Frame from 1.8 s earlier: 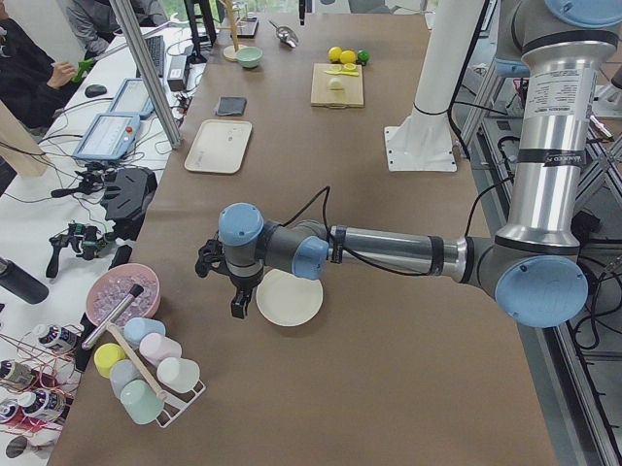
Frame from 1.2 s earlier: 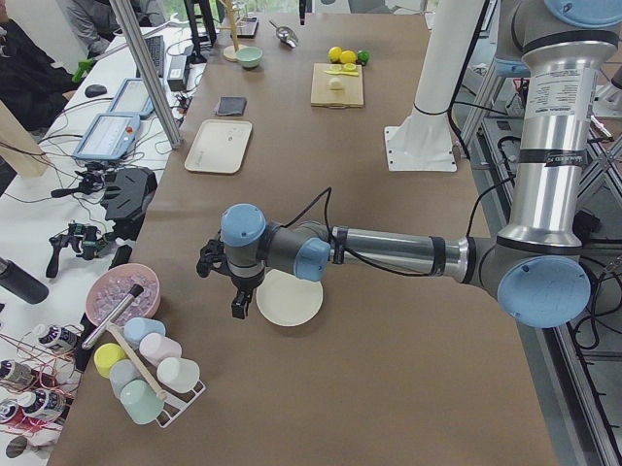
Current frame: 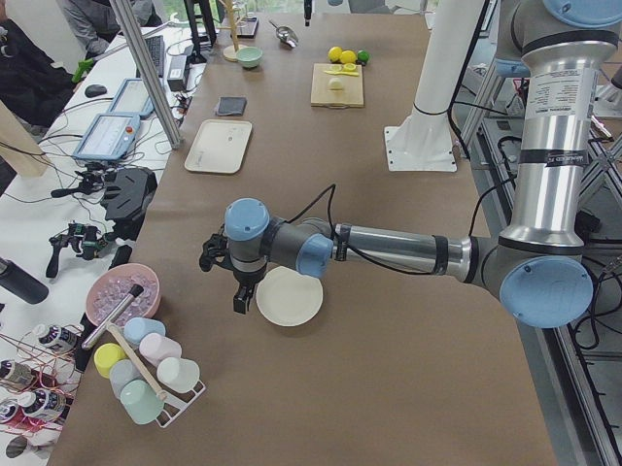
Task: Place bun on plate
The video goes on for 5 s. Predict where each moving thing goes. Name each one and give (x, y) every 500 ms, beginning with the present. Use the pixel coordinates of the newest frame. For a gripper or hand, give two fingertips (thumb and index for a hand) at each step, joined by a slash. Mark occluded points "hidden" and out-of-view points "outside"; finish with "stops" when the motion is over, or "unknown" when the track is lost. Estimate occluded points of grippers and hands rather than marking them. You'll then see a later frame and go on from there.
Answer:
round cream plate: (290, 296) (290, 296) (290, 296) (290, 296) (290, 296) (290, 296) (290, 296) (290, 296) (290, 296) (290, 289) (291, 282)
human hand on the right: outside outside (109, 43)/(107, 49) (100, 48)/(97, 54) (89, 56)/(83, 61) (85, 59)/(80, 65) (81, 62)/(77, 68) (79, 64)/(75, 70) outside outside outside
robot's left gripper: (246, 308)/(258, 278) (247, 308)/(259, 278) (251, 308)/(263, 277) (254, 311)/(266, 280) (258, 319)/(269, 287) (259, 327)/(270, 295) (263, 338)/(273, 307) (268, 339)/(276, 311) (273, 336)/(279, 315) (277, 335)/(283, 317) (281, 327)/(282, 324)

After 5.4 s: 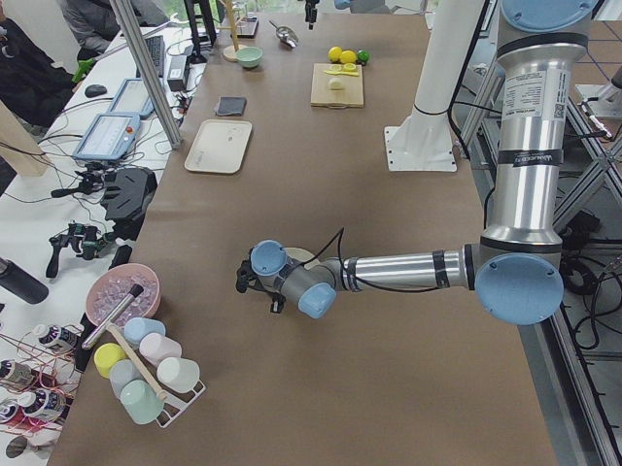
round cream plate: (292, 276) (298, 232) (304, 188) (310, 144) stops
small pale bun: (335, 84) (335, 84) (335, 84) (335, 84) (335, 84) (335, 84) (333, 85) (331, 86) (328, 90) (322, 105) (320, 123)
robot's left gripper: (283, 300)/(283, 298) (288, 235)/(288, 233) (309, 175)/(308, 174) (317, 160)/(317, 159) (320, 160)/(320, 159) (321, 157)/(320, 155) (322, 161)/(318, 147) (317, 161)/(313, 144) (302, 166)/(297, 147) (289, 195)/(287, 174) (282, 214)/(281, 191)
robot's right gripper: (312, 32)/(309, 25) (308, 35)/(306, 29) (313, 56)/(312, 50) (324, 70)/(323, 65) (333, 81)/(332, 75) (334, 86)/(333, 79) (335, 88)/(334, 82) (334, 87)/(334, 85) (323, 90)/(323, 89) (319, 105)/(319, 103) (316, 126)/(316, 125)

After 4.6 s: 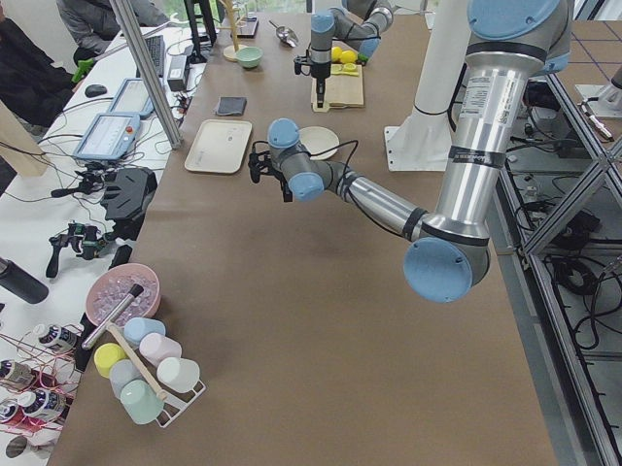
small pale bun: (321, 108) (320, 126) (319, 140) (318, 146) stops
robot's left gripper: (287, 199)/(285, 177) (281, 215)/(280, 192) (280, 217)/(279, 193) (280, 219)/(279, 195) (280, 220)/(279, 195) (280, 220)/(279, 195) (280, 220)/(279, 195) (267, 239)/(270, 214) (256, 284)/(266, 256) (275, 330)/(286, 298) (285, 342)/(294, 309)
robot's right gripper: (318, 108)/(318, 107) (316, 129)/(316, 128) (317, 140)/(317, 139) (315, 145)/(315, 140) (315, 146)/(314, 136) (314, 146)/(314, 135) (309, 125)/(310, 114) (302, 85)/(301, 75) (299, 53)/(295, 43) (301, 33)/(295, 23) (308, 23)/(304, 15)

